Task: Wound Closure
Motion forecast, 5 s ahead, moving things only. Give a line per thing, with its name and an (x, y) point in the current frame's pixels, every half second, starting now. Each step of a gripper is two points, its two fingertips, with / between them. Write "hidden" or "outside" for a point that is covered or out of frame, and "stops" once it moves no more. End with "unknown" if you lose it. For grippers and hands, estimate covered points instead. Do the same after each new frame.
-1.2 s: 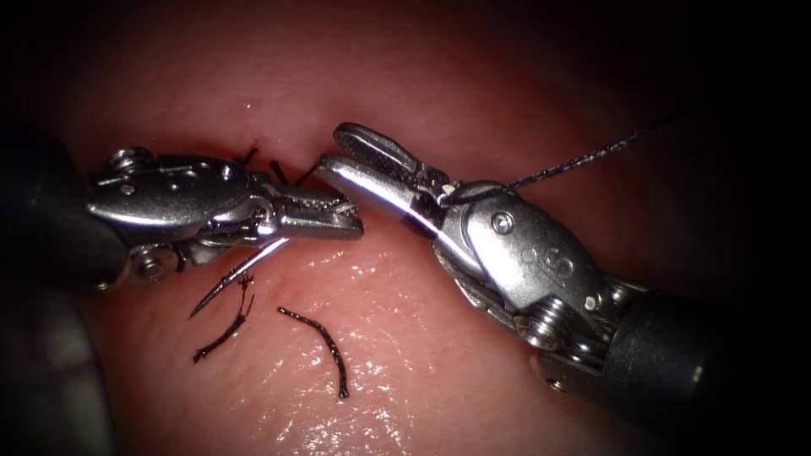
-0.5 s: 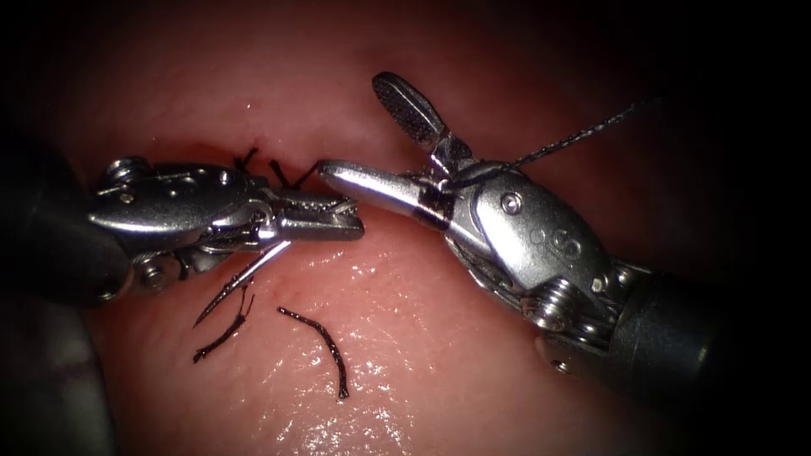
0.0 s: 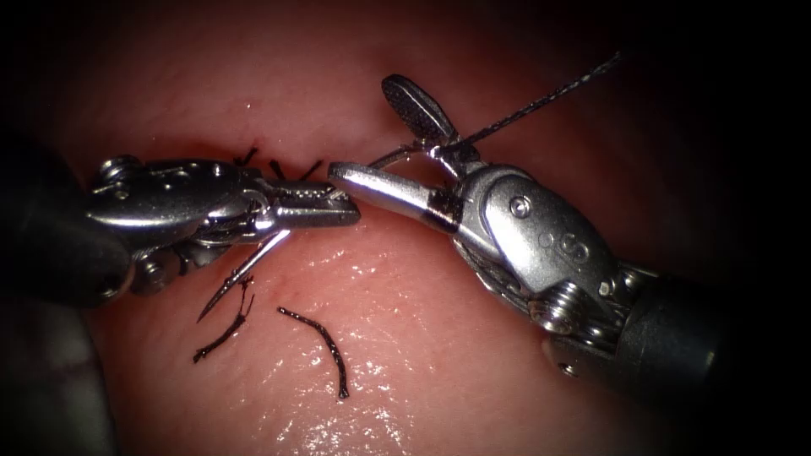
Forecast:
curved suture needle with black thread: (267, 246) (276, 249) (283, 252) (290, 255) (307, 251) (319, 248) (342, 243) (369, 238) (401, 236) (433, 234) (444, 221)
left gripper: (347, 195)/(359, 217) (355, 196)/(366, 218) (359, 197)/(370, 219) (364, 198)/(374, 220) (342, 168)/(376, 245) (333, 158)/(367, 256) (325, 158)/(351, 265) (319, 157)/(342, 265) (324, 170)/(343, 252) (329, 184)/(344, 239) (335, 202)/(343, 228)
right gripper: (329, 171)/(387, 81) (334, 170)/(391, 81) (344, 162)/(383, 101) (355, 153)/(373, 125) (367, 149)/(383, 123) (377, 147)/(393, 122) (393, 137)/(408, 112) (414, 125)/(428, 99) (436, 129)/(451, 101) (458, 133)/(473, 102) (471, 125)/(487, 93)

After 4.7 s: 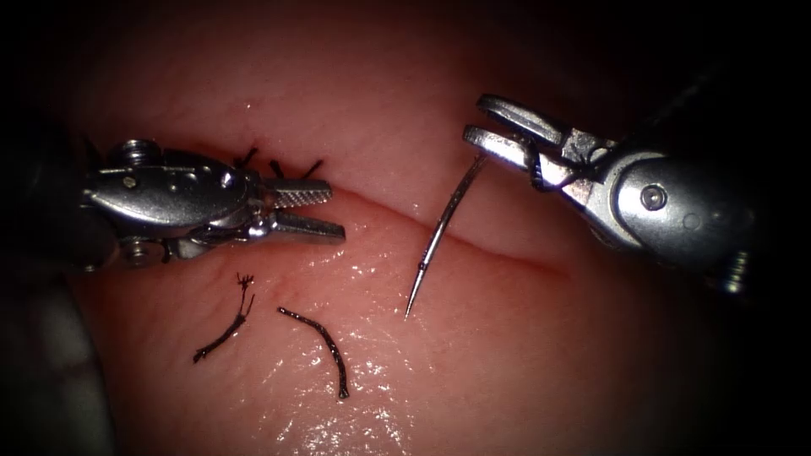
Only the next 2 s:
curved suture needle with black thread: (441, 232) (446, 214) (450, 172) (438, 148) (428, 129)
left gripper: (331, 191)/(343, 233) (337, 209)/(342, 224) (340, 223)/(345, 237) (338, 243)/(340, 256) (336, 258)/(337, 271)
right gripper: (465, 133)/(480, 101) (475, 120)/(492, 87) (482, 92)/(498, 61) (464, 76)/(482, 47) (450, 63)/(469, 35)

